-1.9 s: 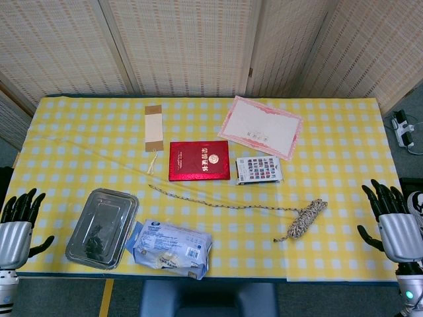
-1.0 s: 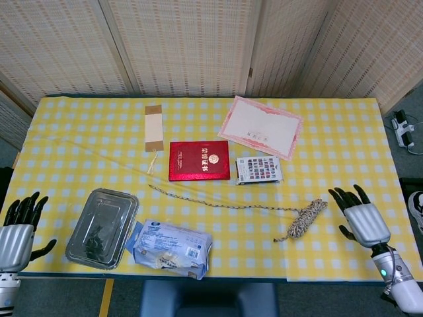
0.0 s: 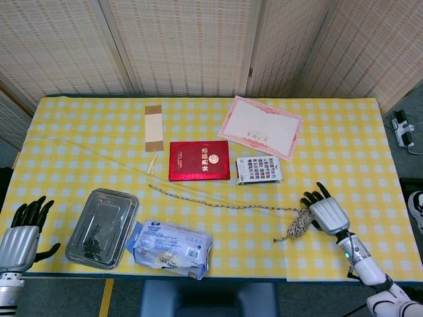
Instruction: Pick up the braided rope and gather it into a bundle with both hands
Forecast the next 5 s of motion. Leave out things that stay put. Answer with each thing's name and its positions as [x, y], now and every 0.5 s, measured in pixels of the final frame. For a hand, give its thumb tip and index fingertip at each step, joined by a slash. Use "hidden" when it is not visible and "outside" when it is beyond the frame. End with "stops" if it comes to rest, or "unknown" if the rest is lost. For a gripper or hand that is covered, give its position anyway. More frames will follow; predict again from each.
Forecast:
braided rope: [293, 215] [286, 216] [279, 215] [273, 211] [265, 201] [260, 191] [261, 185] stops
left robot hand: [59, 244]/[54, 201] [59, 244]/[54, 201] [64, 240]/[61, 197] [96, 219]/[104, 190] [136, 204]/[146, 180] [156, 197]/[165, 178] [162, 197]/[169, 182] [165, 195]/[169, 186] [165, 194]/[166, 189] [165, 195]/[166, 190] [162, 190]/[163, 186]
right robot hand: [313, 221]/[301, 200] [307, 218]/[300, 205] [303, 218]/[295, 205] [299, 214]/[292, 201] [290, 200]/[283, 188] [284, 187]/[277, 174] [284, 182]/[278, 169] [285, 182]/[280, 169] [286, 183]/[281, 169] stops

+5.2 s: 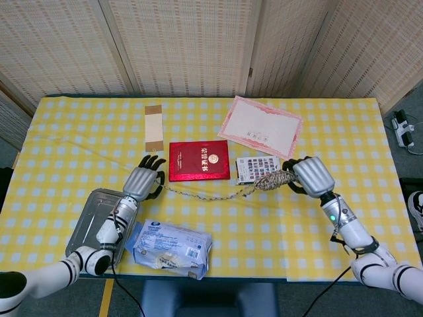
braided rope: [264, 182] [228, 190] [194, 196] [179, 197] [178, 187] [191, 162] [208, 144] [215, 150] [212, 168] [197, 185] [184, 191]
left robot hand: [161, 188]/[162, 184] [147, 165]/[148, 161] [154, 155]/[156, 150] [184, 163]/[187, 158] [197, 171]/[200, 166] [187, 186]/[189, 181] [167, 190]/[169, 186] [152, 179]/[154, 175] [141, 162]/[142, 158] [155, 151]/[157, 147] [185, 159]/[187, 155]
right robot hand: [288, 182]/[284, 170] [250, 193]/[243, 180] [212, 201]/[205, 188] [194, 202]/[188, 189] [189, 198]/[183, 182] [199, 174]/[198, 156] [214, 155]/[220, 136] [222, 162]/[227, 142] [224, 181]/[223, 160] [211, 197]/[208, 178] [196, 200]/[194, 181]

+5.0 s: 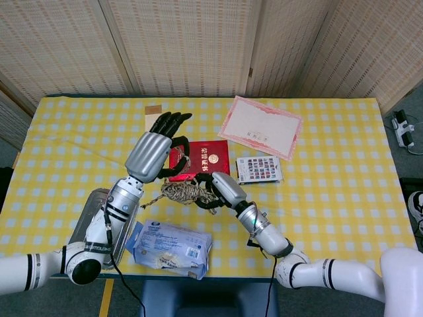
braided rope: [184, 191] [186, 175] [200, 151] [212, 140] [220, 140] [217, 149] [208, 162] [191, 181] [185, 188] [183, 180] [186, 170]
left robot hand: [185, 159]/[187, 155] [199, 178]/[202, 173] [185, 186]/[187, 182] [176, 186]/[177, 181] [166, 181]/[167, 176] [155, 172]/[156, 168] [151, 161]/[153, 157] [159, 157]/[161, 153] [170, 154]/[172, 149] [185, 164]/[187, 159] [189, 172]/[190, 167]
right robot hand: [196, 200]/[194, 181] [193, 185]/[191, 166] [202, 163]/[210, 145] [214, 152]/[222, 135] [221, 150]/[229, 132] [222, 157]/[227, 137] [218, 172]/[220, 151] [204, 188]/[202, 168] [197, 194]/[194, 177] [191, 186]/[190, 170] [190, 179]/[190, 160]

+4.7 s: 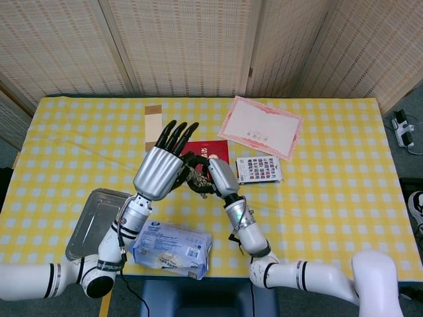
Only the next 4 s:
braided rope: [185, 176] [186, 166] [191, 156] [193, 150] [194, 149] [198, 148] [208, 150] [221, 162] [225, 169]
left robot hand: [188, 170]/[190, 165] [190, 174]/[191, 169] [182, 168]/[184, 163] [176, 164]/[178, 160] [172, 165]/[174, 160] [167, 167]/[170, 149] [153, 168]/[155, 127] [120, 163]/[113, 122] [99, 172]/[89, 134]
right robot hand: [188, 182]/[190, 164] [190, 178]/[190, 157] [194, 168]/[197, 149] [196, 162]/[202, 144] [196, 160]/[202, 142] [201, 161]/[207, 141] [214, 163]/[218, 142] [229, 172]/[230, 153] [233, 178]/[235, 158]

